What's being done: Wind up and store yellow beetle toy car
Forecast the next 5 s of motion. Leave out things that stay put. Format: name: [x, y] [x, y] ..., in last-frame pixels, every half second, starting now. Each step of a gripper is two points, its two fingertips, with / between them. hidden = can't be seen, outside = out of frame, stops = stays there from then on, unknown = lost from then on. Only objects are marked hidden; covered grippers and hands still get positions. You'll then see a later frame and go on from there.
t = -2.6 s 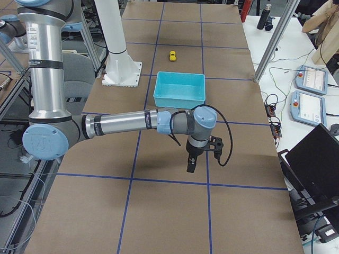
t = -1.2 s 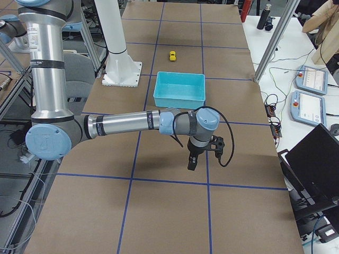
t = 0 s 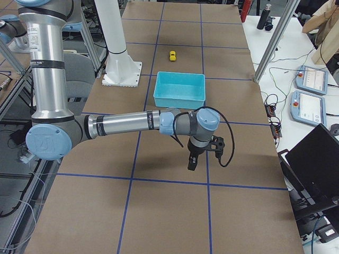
robot's left gripper: outside [197, 3]/[193, 7] [193, 19]/[185, 22] [180, 32]/[170, 35] [173, 40]/[162, 40] [171, 48]/[160, 48] [172, 52]/[162, 52] [176, 53]/[166, 53] [178, 54]/[168, 54] [178, 56]/[168, 57] [178, 57]/[168, 57]

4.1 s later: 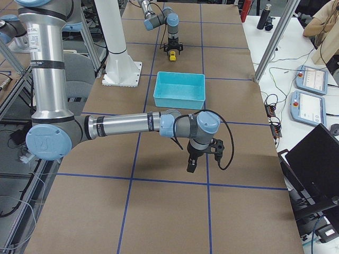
robot's right gripper: [191, 153]/[189, 170] [191, 154]/[189, 170] [191, 154]/[189, 171] [191, 155]/[188, 171] [191, 155]/[188, 171] [191, 155]/[188, 172] [192, 154]/[189, 171] [194, 152]/[192, 169] [197, 150]/[196, 167] stops

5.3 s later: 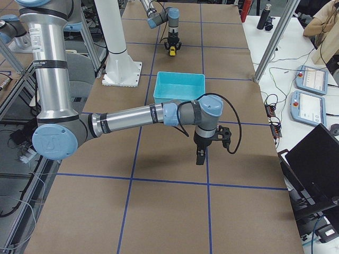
yellow beetle toy car: [173, 51] [172, 50] [172, 49] [173, 48] [173, 48] [173, 52] [174, 63] [175, 75] hidden hidden hidden
robot's left gripper: [175, 54]/[169, 54] [174, 53]/[169, 53] [175, 52]/[169, 52] [175, 51]/[169, 51] [175, 51]/[169, 51] [176, 50]/[168, 49] [178, 48]/[168, 47] [181, 44]/[171, 44] [186, 36]/[176, 37] [197, 22]/[188, 25] [202, 5]/[195, 10]
robot's right gripper: [199, 148]/[198, 164] [199, 147]/[199, 163] [200, 146]/[200, 162] [200, 146]/[200, 162] [200, 146]/[200, 162] [200, 146]/[200, 162] [200, 146]/[200, 162] [200, 146]/[200, 162] [201, 135]/[202, 151] [204, 115]/[208, 129] [203, 91]/[210, 103]

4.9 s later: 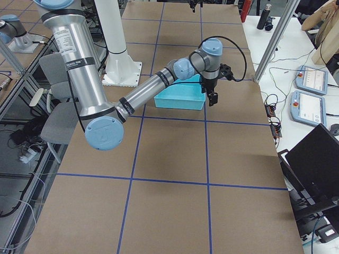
yellow beetle toy car: hidden hidden [175, 76] [175, 76] [175, 76] [175, 76] [175, 76] [175, 76] [175, 75] [175, 72] [175, 69]
robot's left gripper: [201, 8]/[194, 12] outside outside outside outside/[192, 0] stops
robot's right gripper: [204, 94]/[211, 106] [196, 70]/[205, 79] [182, 57]/[192, 64] [172, 56]/[183, 60] [169, 65]/[180, 66] [167, 70]/[179, 71] [167, 73]/[178, 72] [168, 72]/[180, 71] [170, 75]/[181, 74] [171, 77]/[182, 76] [174, 75]/[179, 75]

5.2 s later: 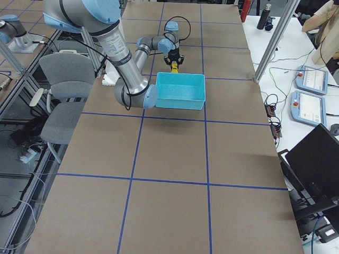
yellow beetle toy car: [175, 68] [176, 74] [178, 79] [178, 86] [177, 94] stops
robot's right gripper: [172, 70]/[178, 69] [174, 60]/[180, 60] [175, 75]/[182, 76] [173, 91]/[180, 91] [170, 90]/[180, 91] [174, 86]/[187, 88] [179, 108]/[193, 117] [180, 155]/[186, 173] [185, 170]/[183, 190] [189, 173]/[182, 192] [190, 171]/[188, 190]

